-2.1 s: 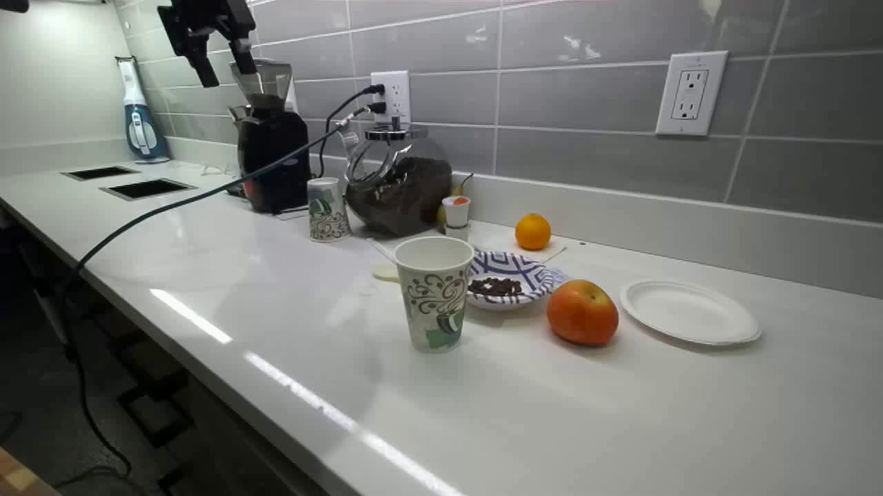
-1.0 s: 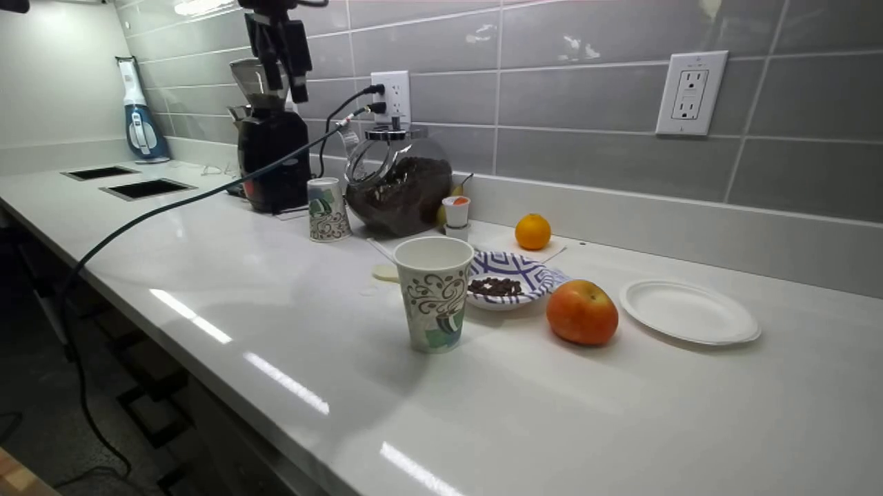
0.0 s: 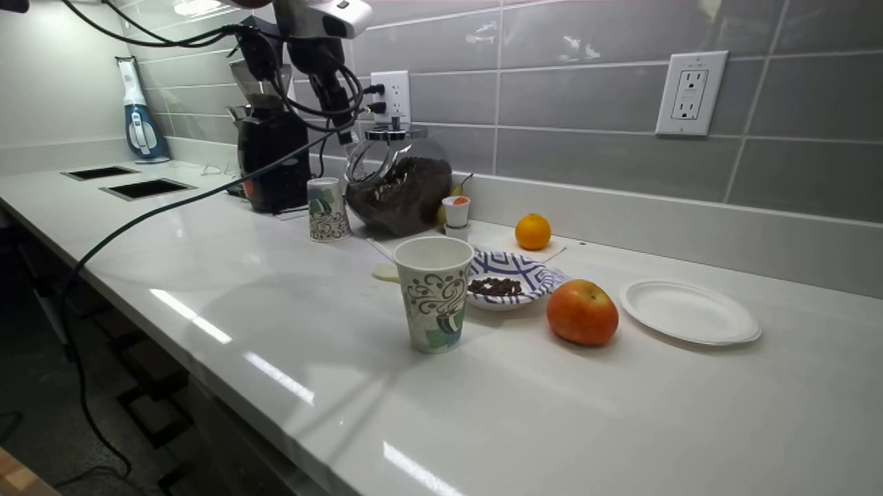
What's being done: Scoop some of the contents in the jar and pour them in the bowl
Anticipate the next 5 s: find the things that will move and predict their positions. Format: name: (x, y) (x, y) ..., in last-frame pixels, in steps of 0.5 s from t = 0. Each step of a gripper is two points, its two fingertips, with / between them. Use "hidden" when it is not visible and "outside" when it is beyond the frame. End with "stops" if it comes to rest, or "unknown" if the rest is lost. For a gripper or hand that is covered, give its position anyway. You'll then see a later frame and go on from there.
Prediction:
gripper: (346, 142)/(331, 117) (360, 157)/(348, 141) (362, 167)/(353, 157) (367, 173)/(358, 164) (371, 178)/(363, 170) (374, 179)/(364, 170) (371, 184)/(361, 174) (368, 183)/(360, 175) stops

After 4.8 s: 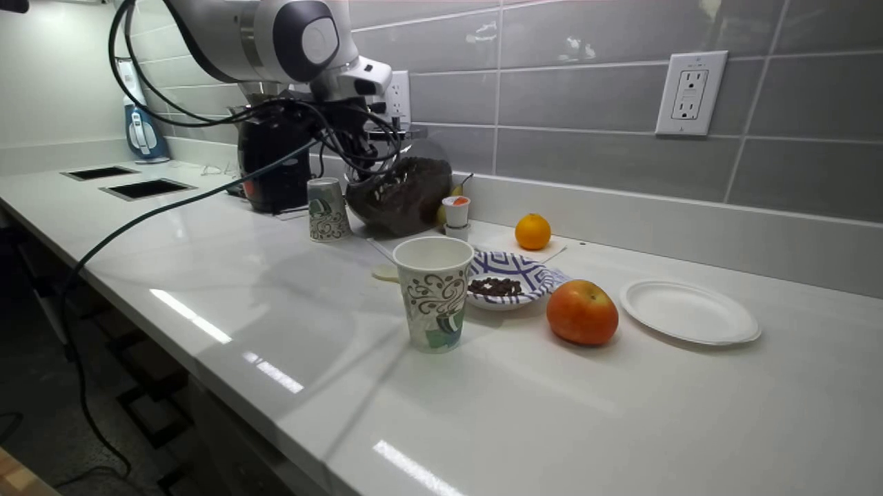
gripper: (366, 179)/(366, 179) (364, 171)/(364, 171) (360, 168)/(359, 167) (353, 167)/(353, 166) (357, 170)/(356, 169) (348, 167)/(347, 166) (346, 161)/(346, 160) (356, 161)/(356, 160) (355, 169)/(355, 168) stops

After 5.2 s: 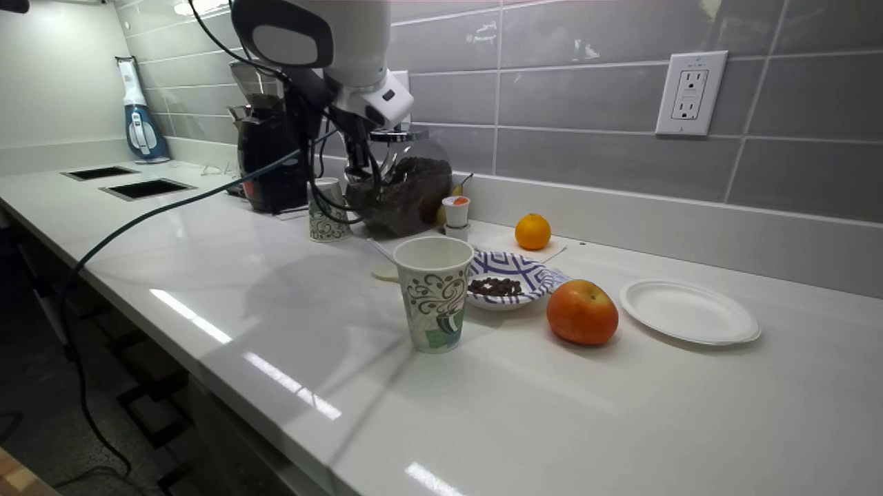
metal scoop: (367, 163) (370, 165) (369, 168) (368, 168) (365, 166) (354, 163) (341, 156) (344, 127) (400, 112) (454, 97) (484, 106)
gripper: (356, 171)/(355, 170) (355, 167)/(354, 166) (344, 165)/(344, 164) (340, 160)/(339, 158) (334, 151)/(334, 150) (318, 150)/(318, 148) (318, 151)/(318, 149) (333, 132)/(333, 130) (377, 102)/(378, 100) (422, 79)/(423, 76) (453, 79)/(454, 77)

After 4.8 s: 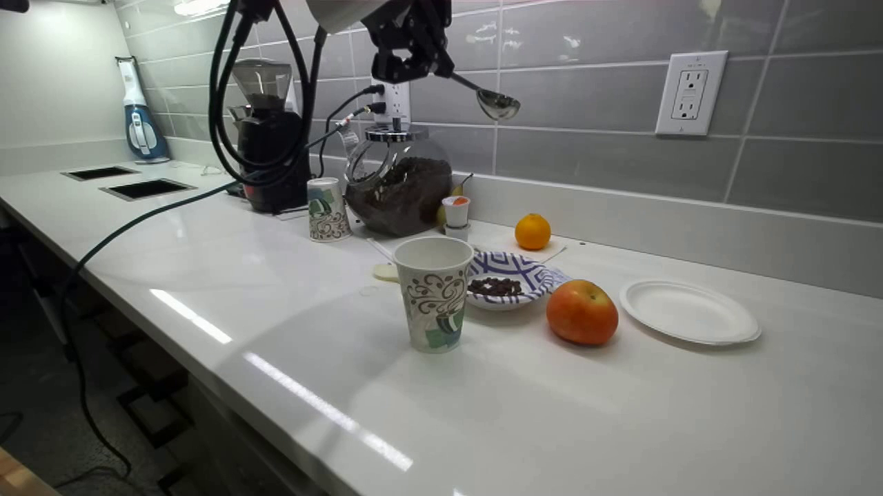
metal scoop: (477, 94) (494, 127) (487, 192) (488, 223) (488, 242) (490, 242) (492, 238) (490, 230) (491, 225) (492, 216) (494, 205)
gripper: (443, 74)/(444, 71) (459, 107)/(460, 105) (458, 171)/(460, 169) (458, 207)/(459, 205) (462, 219)/(464, 218) (459, 217)/(461, 215) (459, 221)/(460, 220) (456, 215)/(457, 214) (452, 218)/(453, 217) (458, 205)/(458, 203) (458, 197)/(458, 196)

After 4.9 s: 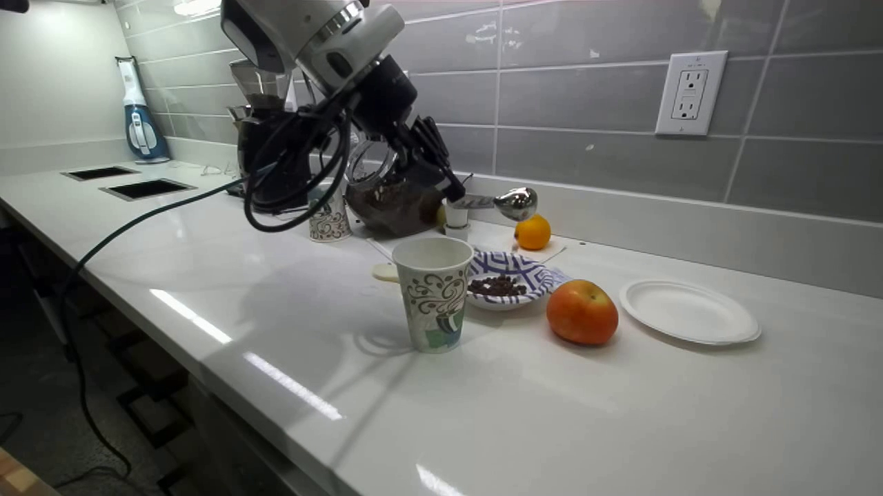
metal scoop: (497, 203) (488, 212) (489, 212) (490, 212) (488, 214) (484, 220) (486, 217) (488, 215) (489, 212) (483, 213) (444, 208)
gripper: (459, 196)/(459, 195) (452, 206)/(452, 205) (450, 213)/(450, 212) (453, 207)/(453, 206) (453, 208)/(453, 207) (446, 217)/(446, 216) (453, 208)/(453, 208) (453, 208)/(453, 208) (455, 213)/(454, 213) (452, 213)/(452, 213) (432, 200)/(432, 200)

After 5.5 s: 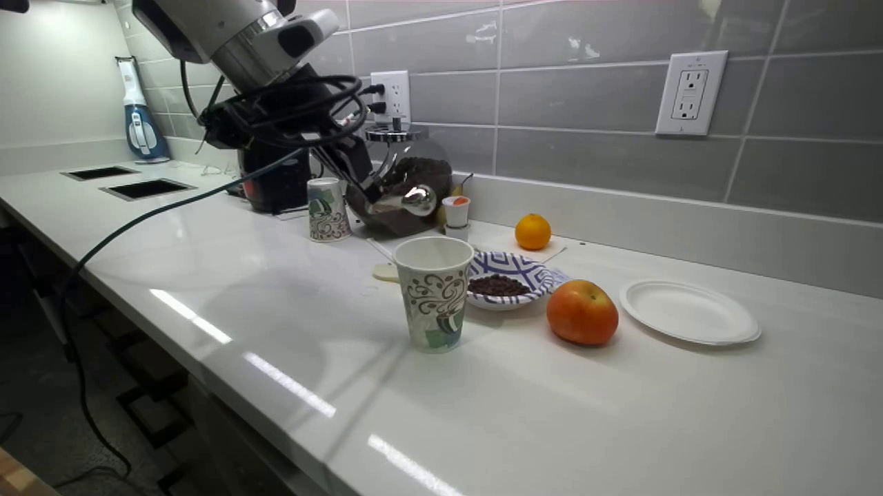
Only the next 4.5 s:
metal scoop: (403, 203) (341, 227) (328, 218) (320, 206) (312, 198) (304, 199) (289, 191) (302, 159) (322, 141) (328, 142)
gripper: (376, 199)/(375, 199) (319, 231)/(318, 230) (291, 249)/(291, 248) (310, 220)/(309, 219) (285, 202)/(284, 201) (279, 206)/(278, 205) (265, 194)/(264, 193) (274, 165)/(273, 164) (297, 133)/(297, 132) (307, 141)/(307, 140)

